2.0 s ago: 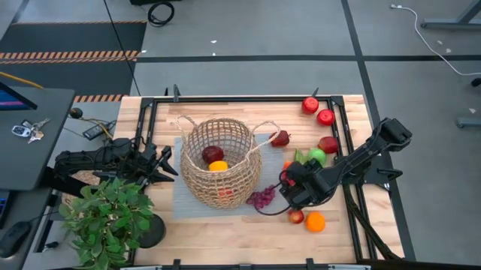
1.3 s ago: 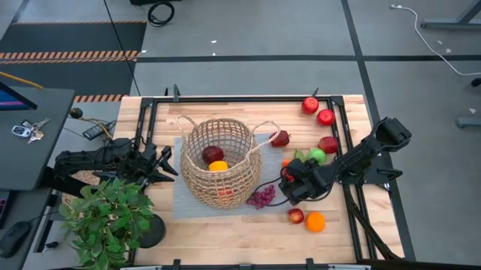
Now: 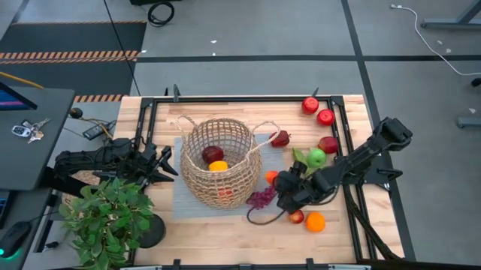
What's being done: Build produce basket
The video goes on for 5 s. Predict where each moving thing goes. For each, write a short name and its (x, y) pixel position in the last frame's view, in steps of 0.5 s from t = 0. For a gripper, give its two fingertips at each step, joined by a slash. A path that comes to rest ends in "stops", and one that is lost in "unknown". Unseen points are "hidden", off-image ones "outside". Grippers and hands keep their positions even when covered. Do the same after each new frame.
red-orange mango: (277, 179) (267, 177) (263, 168) (262, 164) (258, 168) (253, 173) (245, 185) (243, 187) (240, 177) (214, 146) (210, 133)
robot's right gripper: (276, 189)/(282, 177) (262, 186)/(264, 169) (264, 168)/(257, 163) (267, 161)/(258, 159) (256, 177)/(258, 158) (249, 183)/(256, 169) (240, 198)/(241, 186) (241, 197)/(240, 186) (236, 189)/(236, 167) (213, 155)/(216, 139) (210, 145)/(211, 131)

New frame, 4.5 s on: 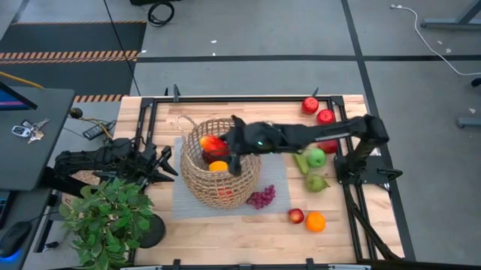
red-orange mango: (214, 146) (210, 133) (209, 151) (210, 156) (206, 160) (204, 163) stops
robot's right gripper: (213, 155)/(216, 139) (210, 145)/(211, 131) (210, 158)/(210, 143) (214, 166)/(213, 151) (216, 166)/(215, 148) (205, 132)/(212, 112) (232, 163)/(236, 141) (269, 186)/(275, 167) (289, 185)/(297, 169) (298, 163)/(308, 151) (295, 160)/(305, 148)

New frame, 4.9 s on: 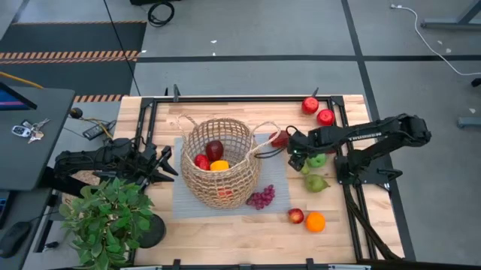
green cucumber: (301, 160) (302, 160) (302, 160) (302, 160) (305, 140) (293, 126) (272, 118) (253, 130) (240, 138) (238, 136) (237, 132)
robot's right gripper: (295, 159)/(305, 147) (297, 162)/(307, 151) (297, 161)/(305, 152) (295, 161)/(301, 156) (299, 139)/(305, 133) (292, 112)/(300, 106) (267, 115)/(273, 108) (249, 127)/(253, 117) (235, 140)/(238, 129) (230, 145)/(232, 132) (231, 137)/(231, 125)

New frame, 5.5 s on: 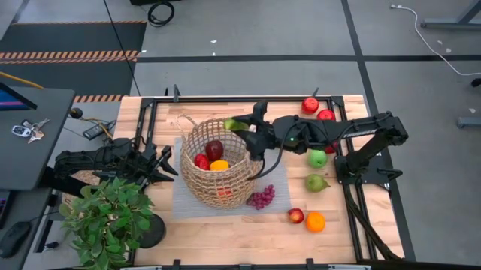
green cucumber: (237, 124) (238, 124) (240, 119) (238, 117) (235, 121) (233, 123) (228, 129) (214, 143) (220, 149) (225, 154) (229, 156)
robot's right gripper: (233, 129)/(233, 118) (236, 131)/(233, 121) (239, 124)/(235, 117) (235, 123)/(231, 117) (230, 124)/(234, 112) (228, 121)/(235, 114) (223, 132)/(228, 123) (208, 146)/(212, 137) (209, 156)/(211, 146) (211, 164)/(211, 154) (211, 165)/(212, 151)

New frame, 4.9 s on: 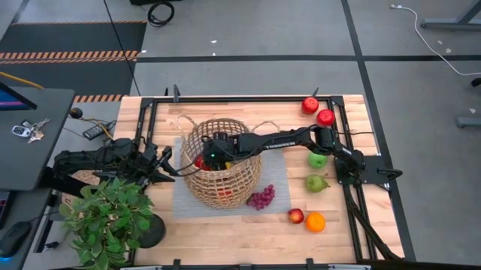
small red-yellow apple: (296, 216) (296, 216) (296, 216) (296, 216) hidden hidden hidden (296, 216) (296, 215) (290, 214) (271, 198)
robot's right gripper: (211, 165)/(211, 152) (212, 149)/(215, 132) (235, 126)/(242, 110) (257, 164)/(262, 146) (278, 208)/(281, 191) (286, 217)/(292, 196) (291, 220)/(301, 201) (290, 220)/(300, 203) (292, 219)/(301, 204) (286, 215)/(291, 203) (261, 210)/(265, 194)

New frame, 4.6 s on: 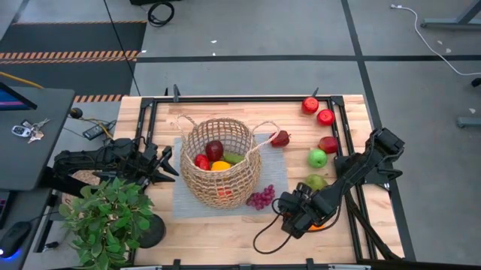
small red-yellow apple: (289, 214) (266, 194) (248, 163) (242, 151) (243, 148) (241, 147) (240, 147) (238, 146) (238, 141) (228, 143) (219, 145)
robot's right gripper: (283, 215)/(288, 202) (257, 206)/(260, 189) (241, 170)/(244, 153) (237, 159)/(235, 142) (242, 156)/(234, 147) (243, 153)/(234, 146) (234, 154)/(239, 136) (228, 149)/(238, 140) (228, 145)/(237, 133) (217, 147)/(224, 134) (211, 151)/(217, 140)

